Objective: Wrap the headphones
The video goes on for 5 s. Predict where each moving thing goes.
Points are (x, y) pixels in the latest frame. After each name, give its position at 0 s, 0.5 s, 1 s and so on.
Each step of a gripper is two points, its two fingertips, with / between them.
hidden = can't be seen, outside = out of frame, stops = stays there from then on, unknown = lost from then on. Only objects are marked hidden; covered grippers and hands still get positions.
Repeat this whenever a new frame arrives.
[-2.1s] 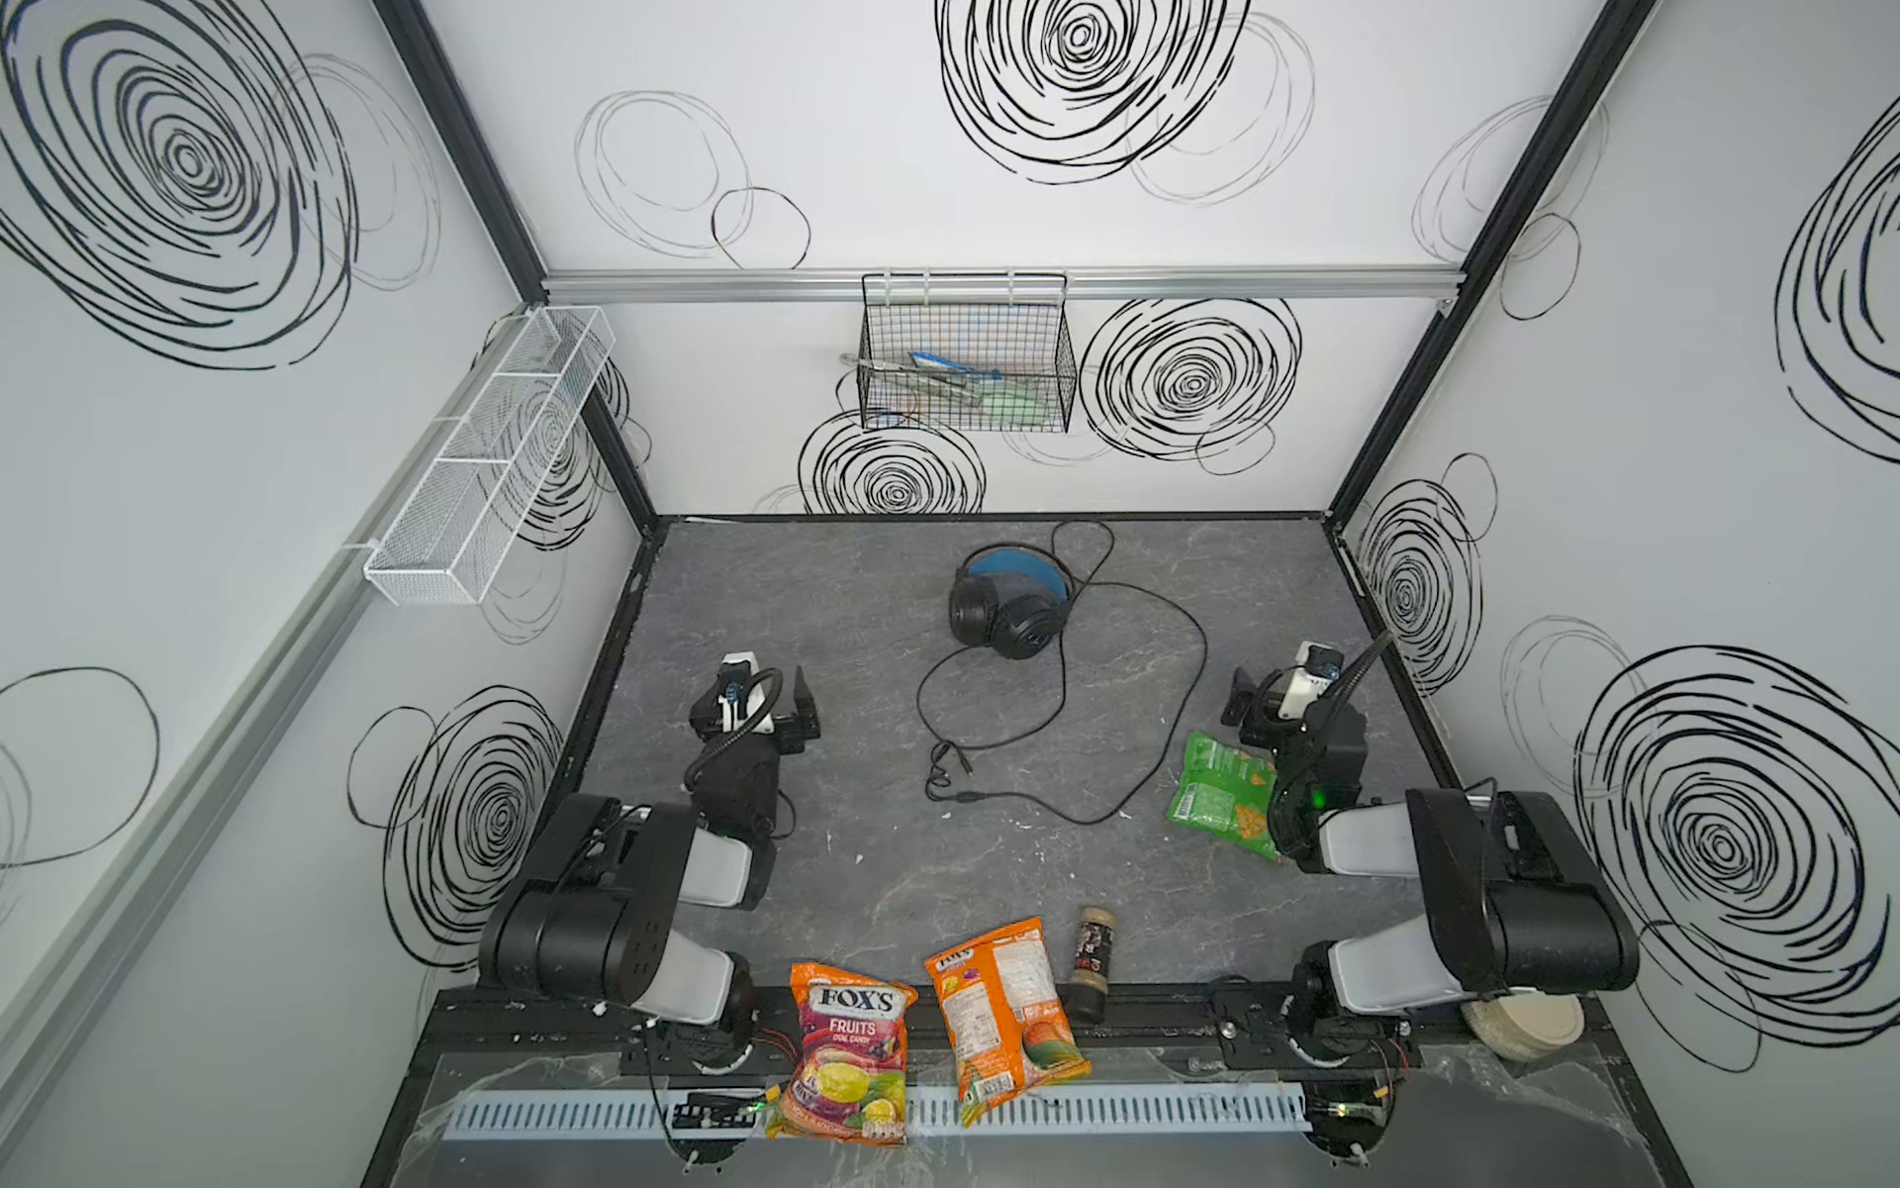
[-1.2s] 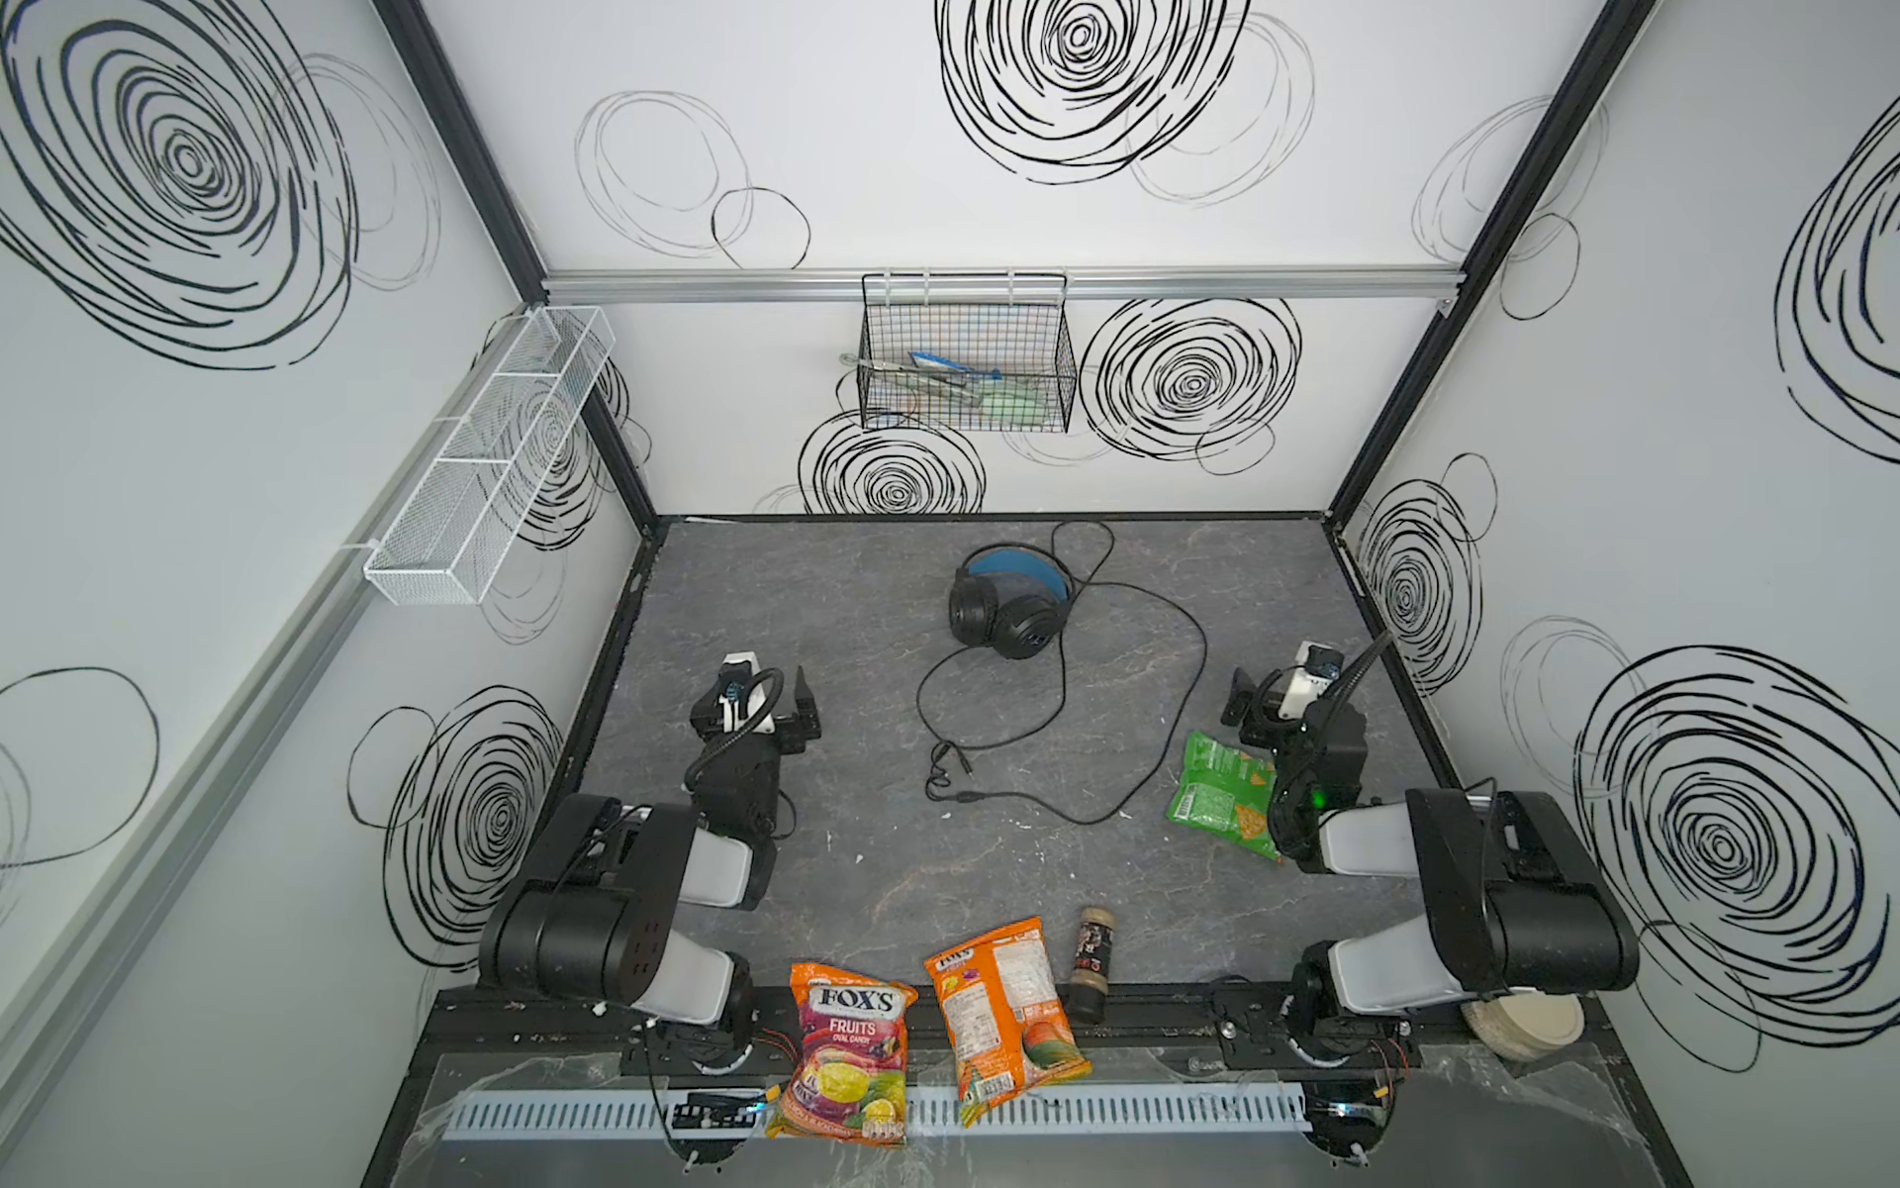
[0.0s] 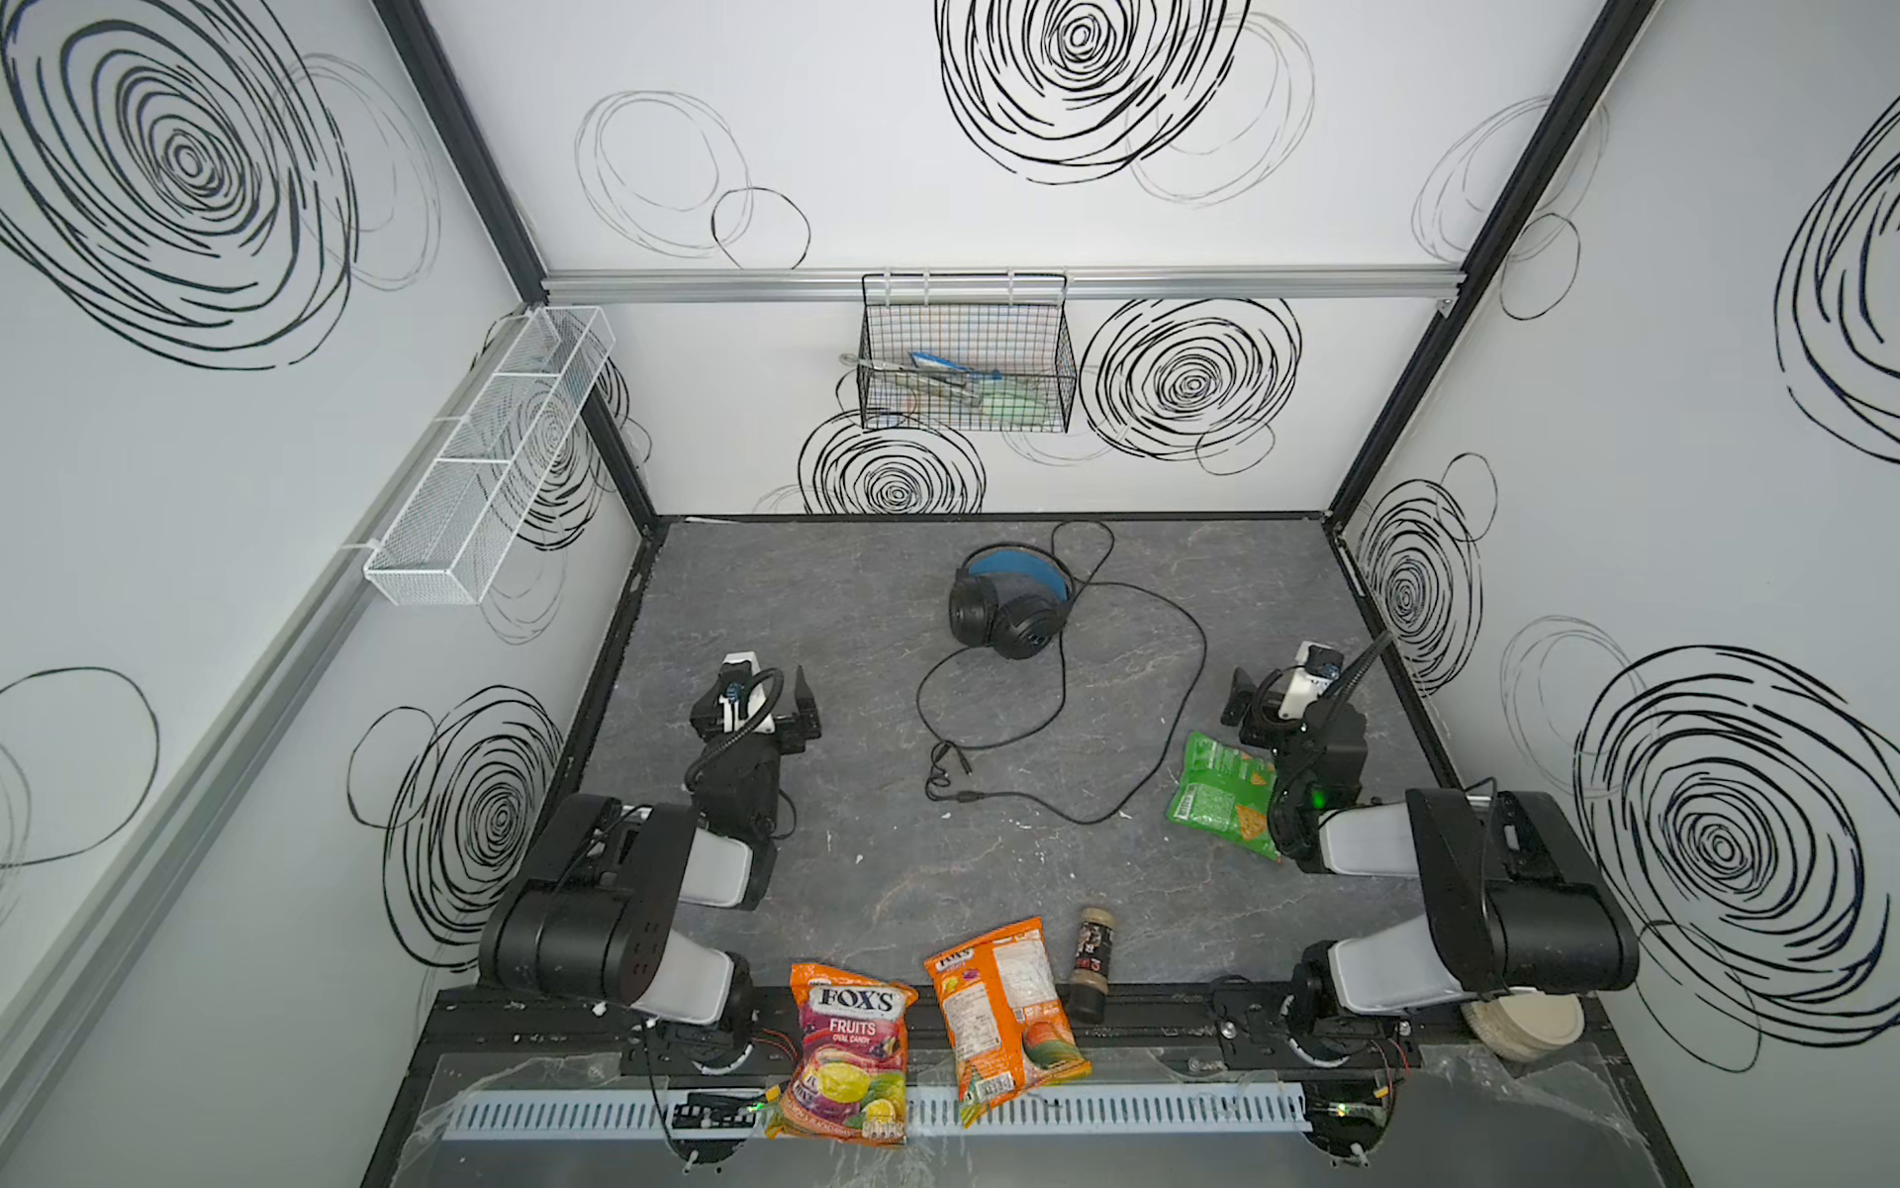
black and blue wired headphones: (1012, 603) (1012, 603) (1012, 603) (1012, 603) (1012, 603) (1012, 603) (1011, 604) (1000, 613) (997, 639) (984, 654) (980, 656)
robot's left gripper: (727, 678)/(799, 671) (727, 678)/(799, 670) (727, 678)/(799, 670) (728, 677)/(799, 670) (724, 636)/(798, 628) (804, 609)/(865, 590) (823, 680)/(880, 658) (822, 707)/(879, 682) (820, 710)/(877, 687) (849, 668)/(890, 651) (900, 669)/(935, 655)
robot's right gripper: (1240, 670)/(1310, 682) (1240, 670)/(1310, 681) (1240, 670)/(1310, 682) (1240, 670)/(1309, 681) (1224, 593)/(1295, 606) (1100, 567)/(1154, 594) (1039, 586)/(1091, 611) (1037, 595)/(1068, 604) (1038, 622)/(1063, 620) (1022, 635)/(1049, 629) (1002, 641)/(1047, 636)

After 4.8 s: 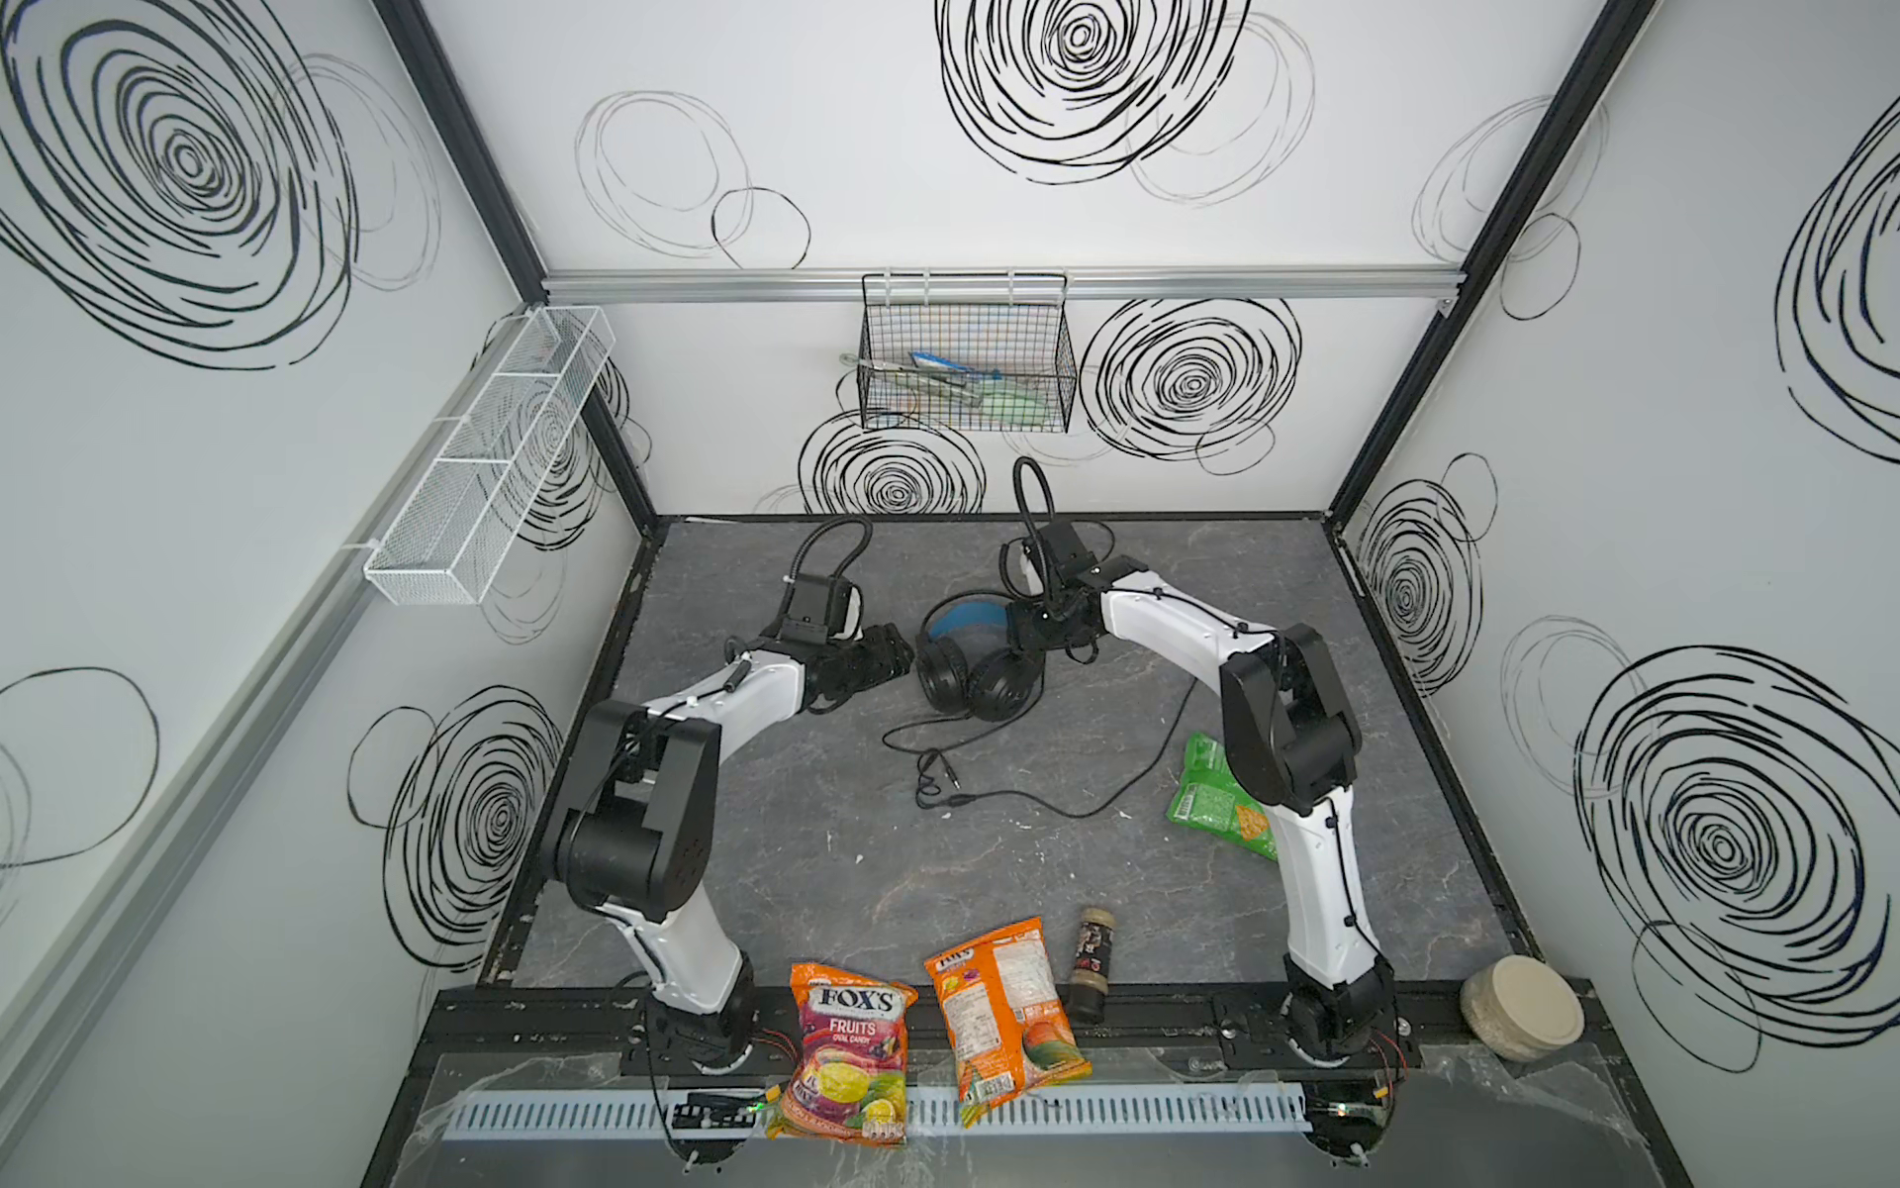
black and blue wired headphones: (977, 656) (986, 656) (986, 656) (986, 656) (971, 671) (956, 686) (941, 701) (941, 701) (941, 701) (951, 699) (952, 661)
robot's left gripper: (877, 670)/(915, 655) (931, 716)/(965, 704) (875, 718)/(915, 697) (847, 708)/(888, 683) (849, 701)/(890, 676) (845, 677)/(885, 658) (829, 692)/(876, 670) (847, 686)/(899, 677) (866, 686)/(902, 684) (881, 685)/(887, 684) (880, 683)/(884, 683)
robot's right gripper: (1010, 638)/(1047, 631) (988, 626)/(1038, 624) (991, 634)/(1051, 635) (994, 636)/(1054, 647) (996, 650)/(1056, 660) (988, 653)/(1023, 647) (961, 659)/(984, 650) (956, 661)/(980, 653) (953, 663)/(979, 653) (948, 654)/(982, 642) (953, 592)/(1003, 578)

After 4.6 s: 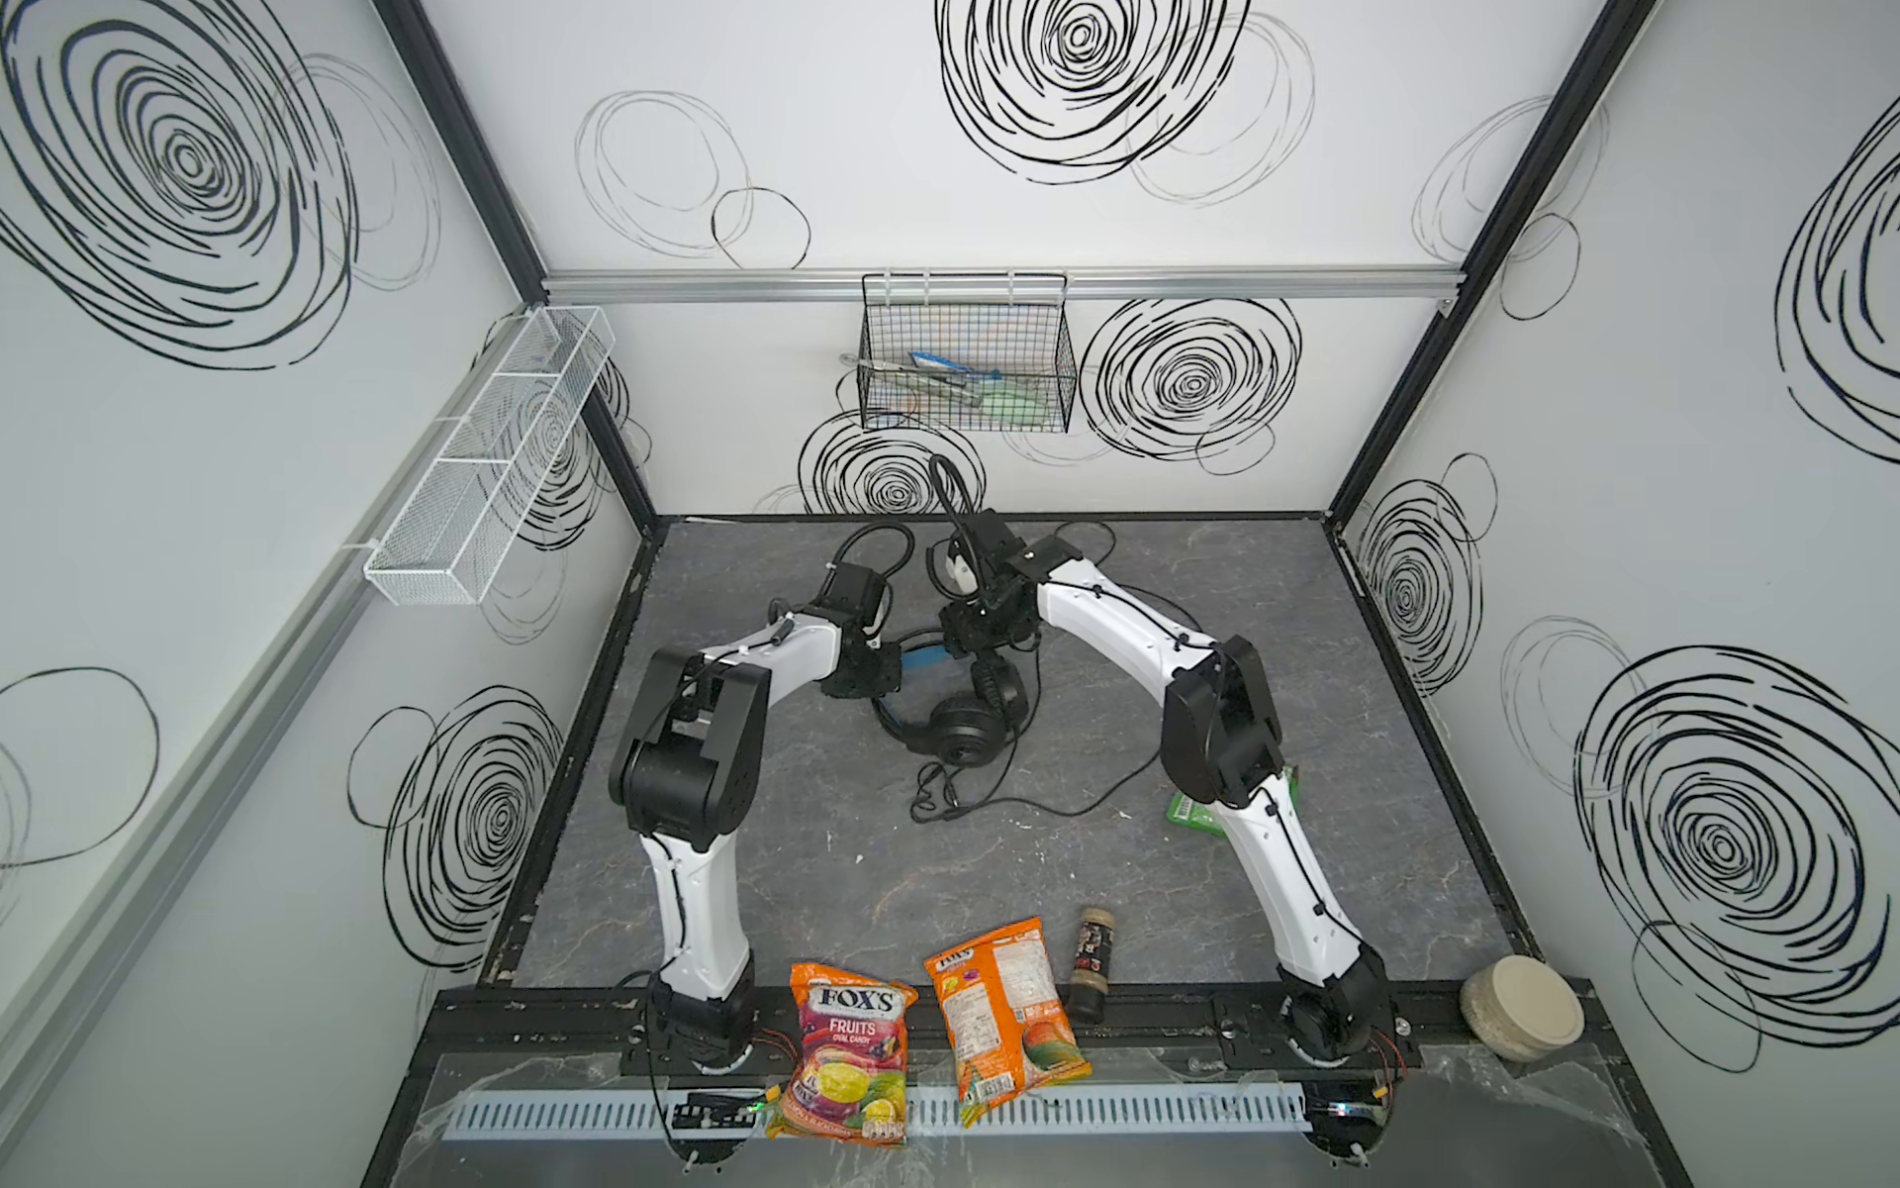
black and blue wired headphones: (953, 698) (952, 652) (951, 606) (929, 517) (906, 463) (917, 460) (902, 449) (889, 438) (882, 430) stops
robot's left gripper: (881, 685)/(886, 685) (877, 682)/(881, 681) (859, 612)/(864, 610) (826, 525)/(831, 523) (801, 482)/(805, 479) (817, 482)/(821, 479) (807, 484)/(810, 481) (796, 474)/(800, 471) stops
robot's right gripper: (949, 646)/(987, 633) (955, 579)/(1005, 565) (1086, 472)/(1134, 470) (1098, 610)/(1142, 576) (1019, 655)/(1058, 603) (980, 689)/(1014, 634) (978, 676)/(998, 644) (979, 664)/(988, 650) (970, 668)/(982, 649) (965, 663)/(981, 639) (975, 648)/(976, 647)

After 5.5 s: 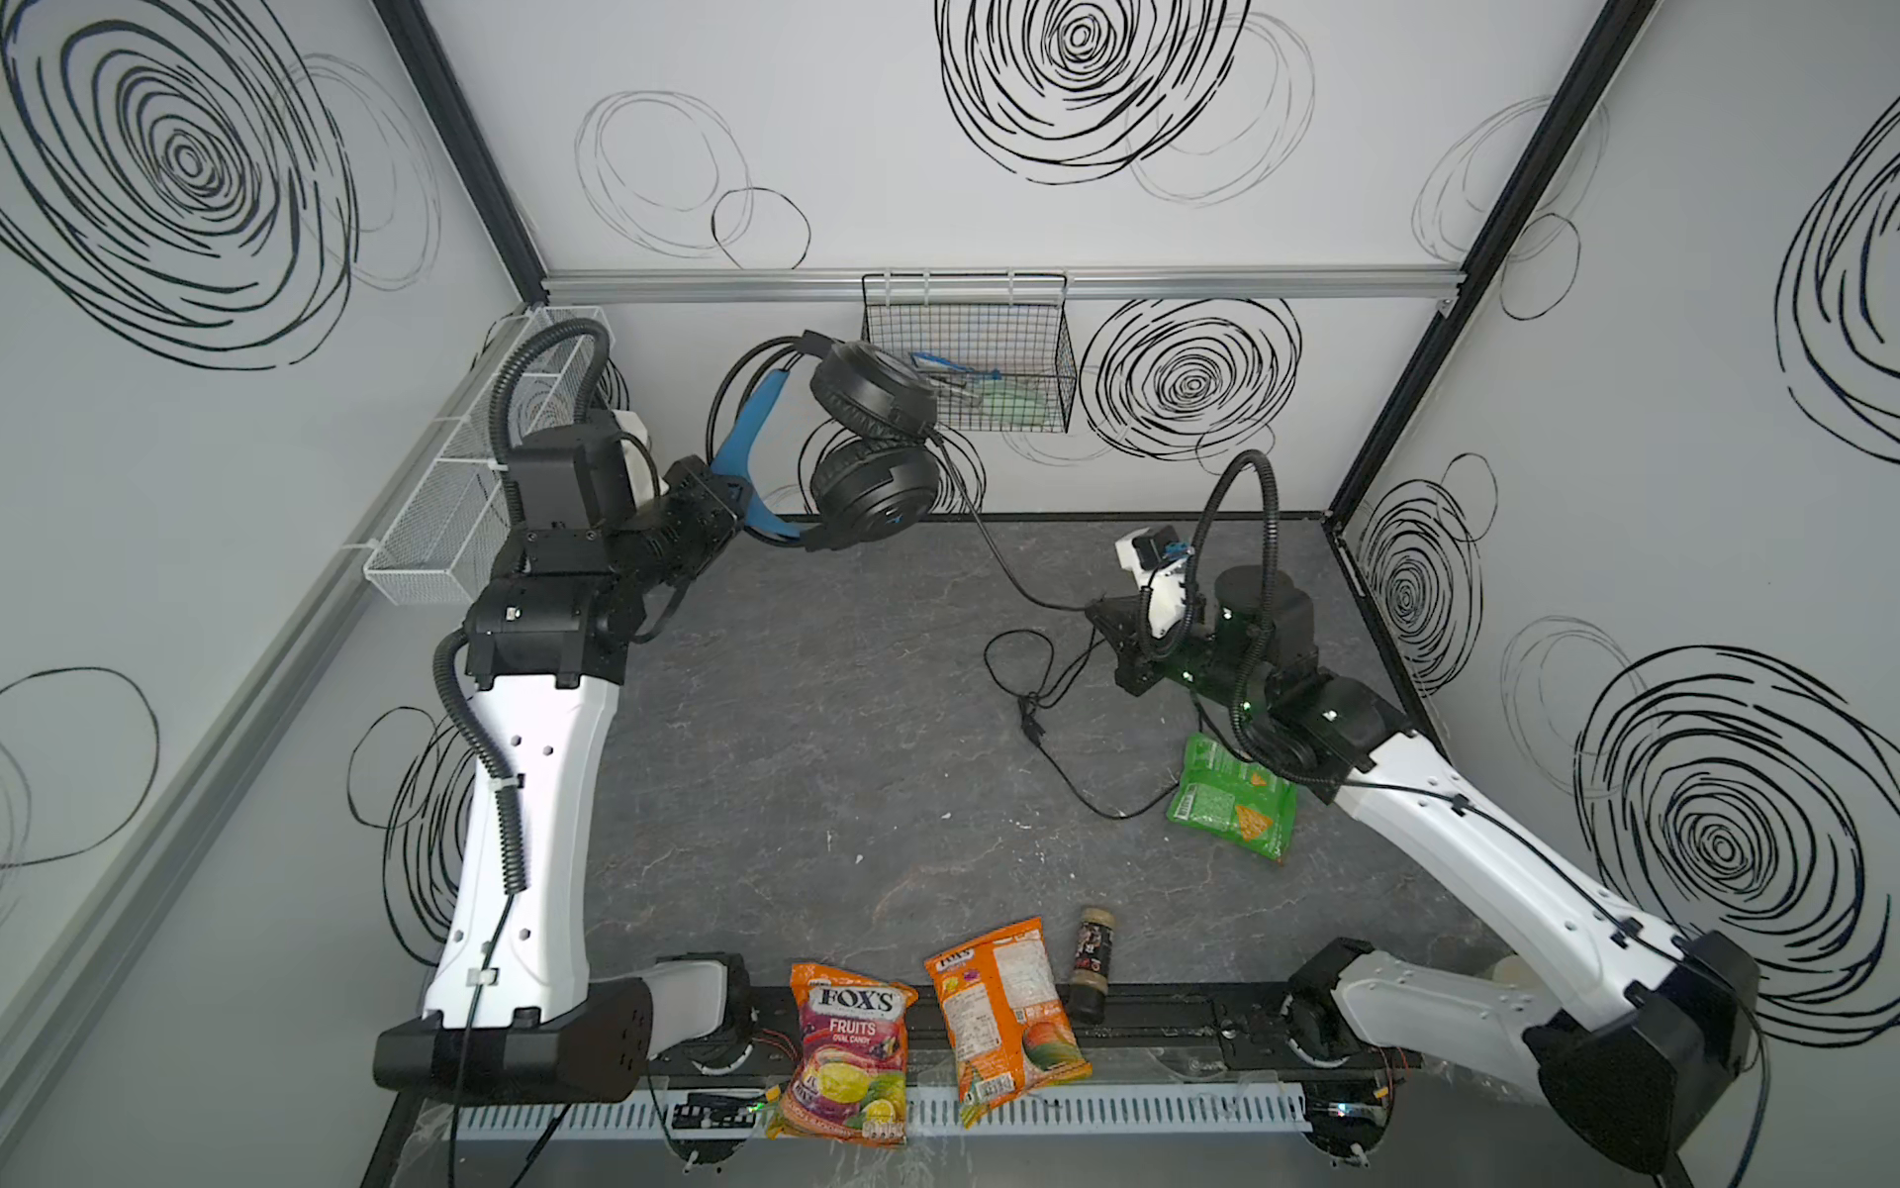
black and blue wired headphones: (831, 443) (877, 523) (923, 603) (949, 626) (975, 650) (998, 670) (1017, 688) (1025, 690) (1036, 657) (1047, 599) (1043, 551)
robot's left gripper: (745, 489)/(747, 486) (738, 574)/(742, 572) (811, 590)/(815, 589) (802, 600)/(807, 599) (852, 605)/(857, 605) (913, 614)/(917, 614) (922, 620)/(926, 620) (929, 607)/(933, 608) (937, 582)/(941, 582) (953, 537)/(956, 537) (936, 511)/(939, 511)
robot's right gripper: (1087, 608)/(1088, 608) (1114, 516)/(1115, 515) (957, 495)/(958, 494) (1002, 486)/(1003, 486) (1020, 445)/(1021, 444) (1023, 451)/(1023, 450) (1038, 442)/(1039, 441) (1062, 466)/(1072, 458) (1041, 480)/(1050, 472) (1018, 493)/(1027, 485) (998, 533)/(1003, 528)

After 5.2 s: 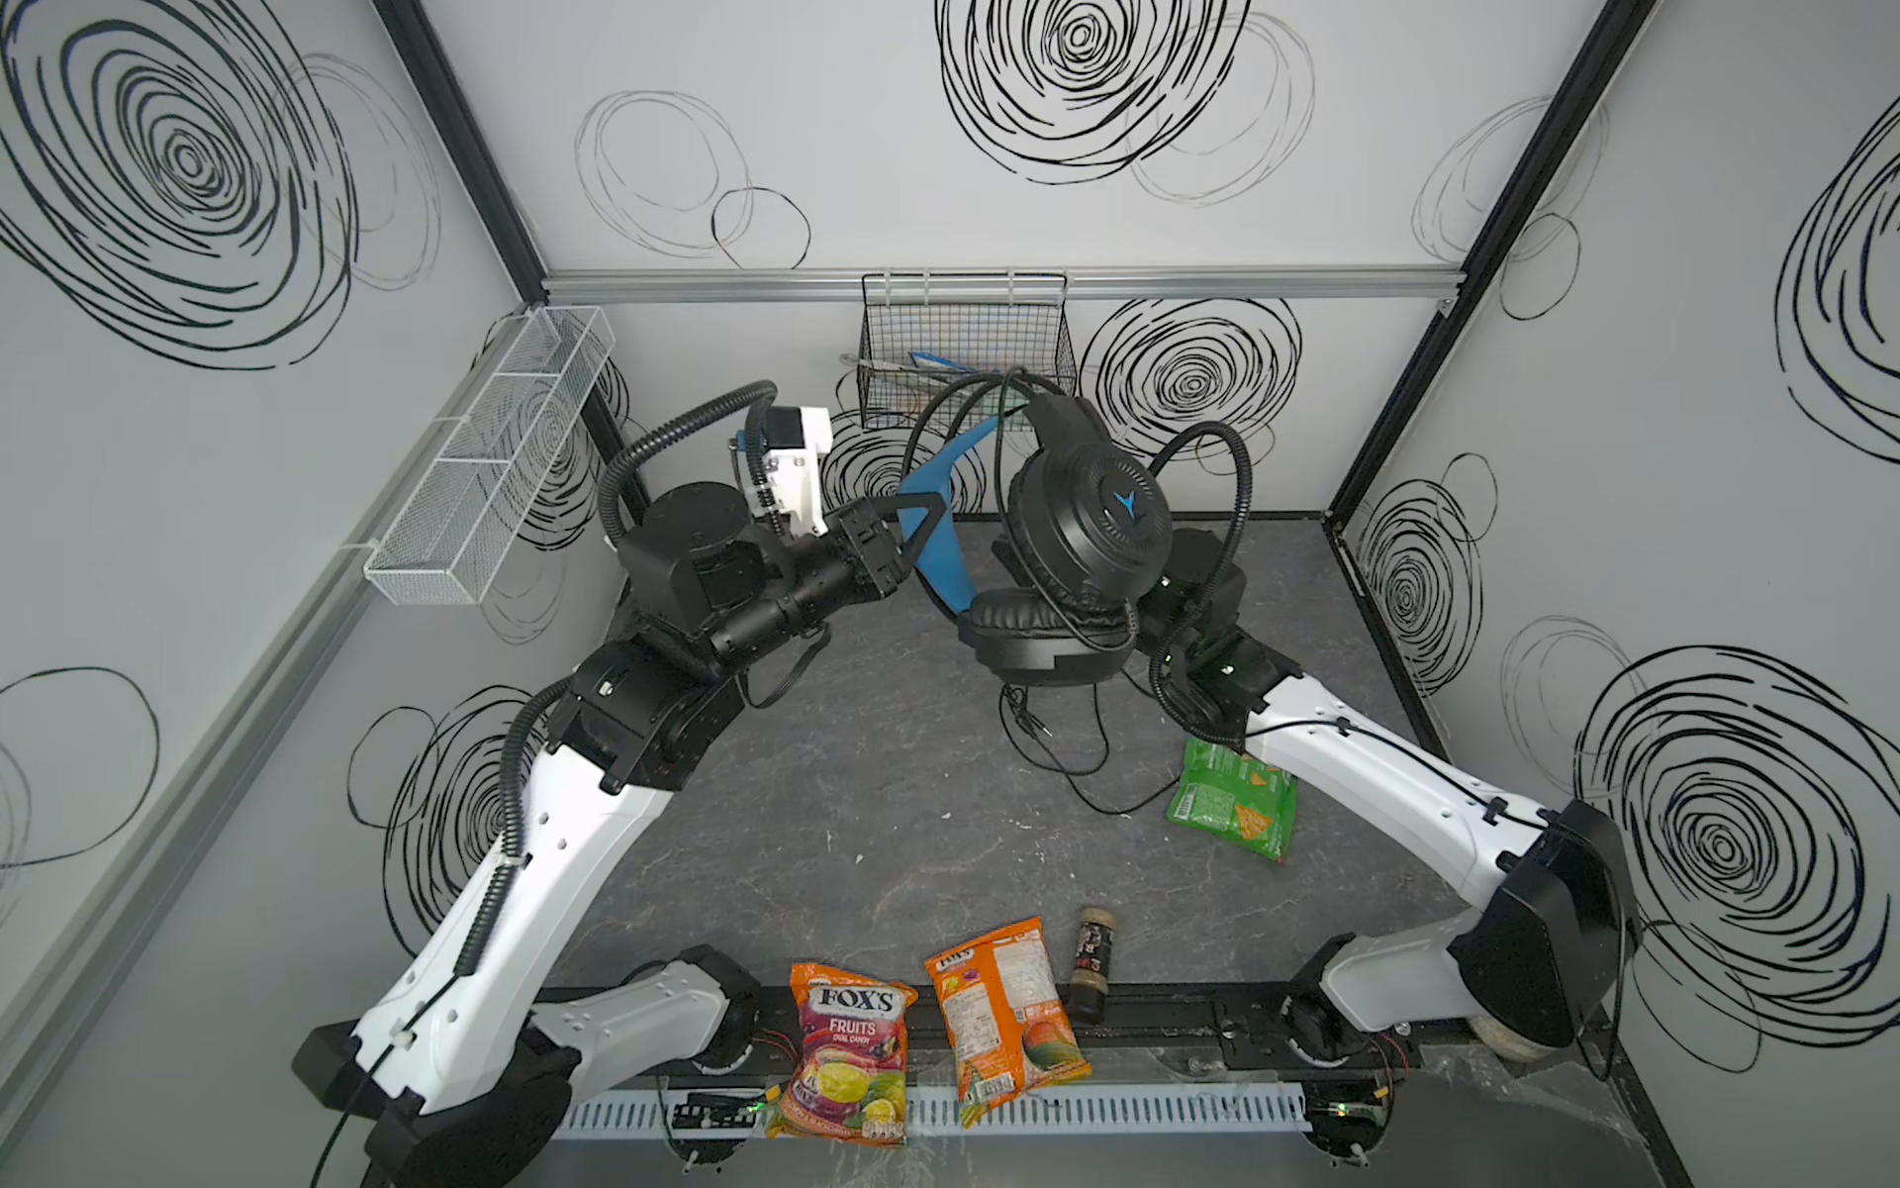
black and blue wired headphones: (1042, 532) (1037, 465) (957, 423) (876, 400) (871, 445) (900, 541) (906, 558) (920, 571) (921, 573) (935, 600) (953, 648)
robot's left gripper: (938, 502)/(940, 500) (932, 447)/(934, 445) (902, 435)/(904, 433) (773, 453)/(775, 449) (762, 490)/(766, 487) (785, 548)/(791, 547) (771, 538)/(777, 538) (793, 548)/(798, 547) (783, 539)/(788, 539) (803, 546)/(809, 546) (844, 594)/(849, 595)
robot's right gripper: (996, 544)/(1001, 540) (996, 562)/(998, 561) (999, 571)/(1001, 570) (955, 648)/(956, 646) (892, 717)/(893, 714) (912, 704)/(913, 702) (950, 639)/(951, 636) (952, 633)/(953, 631) (960, 593)/(960, 590) (957, 586)/(958, 584) (969, 601)/(970, 595)

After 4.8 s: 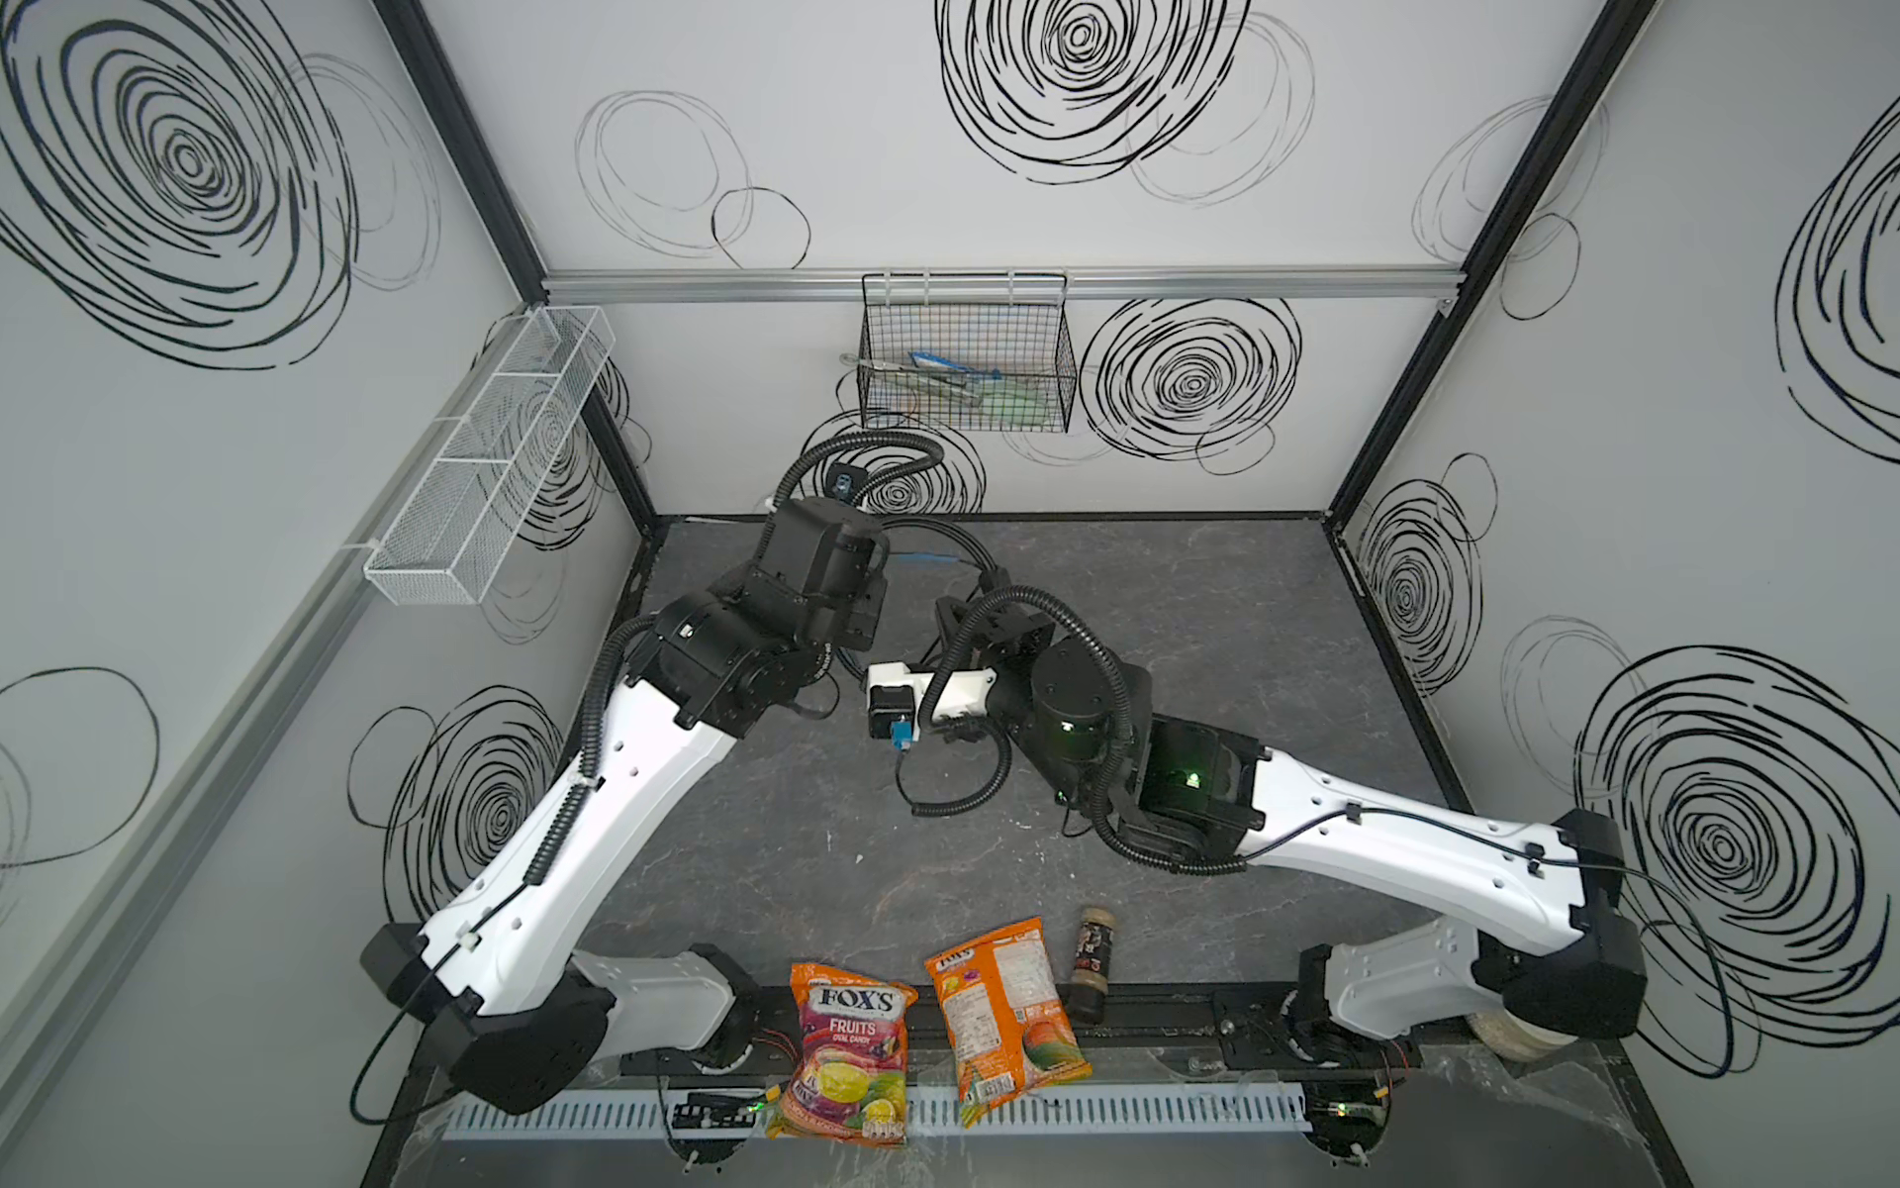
black and blue wired headphones: (950, 627) (956, 671) (961, 718) (967, 722) (971, 666) (970, 582) (979, 543) (987, 478) (987, 413) (1013, 378) (985, 324)
robot's left gripper: (834, 569)/(839, 571) (838, 599)/(843, 601) (871, 624)/(875, 626) (873, 628)/(878, 630) (872, 577)/(876, 578) (850, 508)/(854, 509) (873, 489)/(876, 488) (875, 449)/(878, 448) (873, 421)/(875, 419) (900, 387)/(903, 384) (878, 342)/(880, 338)
robot's right gripper: (945, 605)/(945, 602) (1008, 584)/(1009, 576) (1039, 560)/(1042, 550) (1057, 530)/(1064, 519) (1094, 469)/(1106, 461) (1092, 484)/(1093, 483) (1074, 485)/(1079, 483) (1007, 537)/(1008, 536) (983, 552)/(985, 551) (968, 568)/(972, 563) (964, 582)/(966, 580)

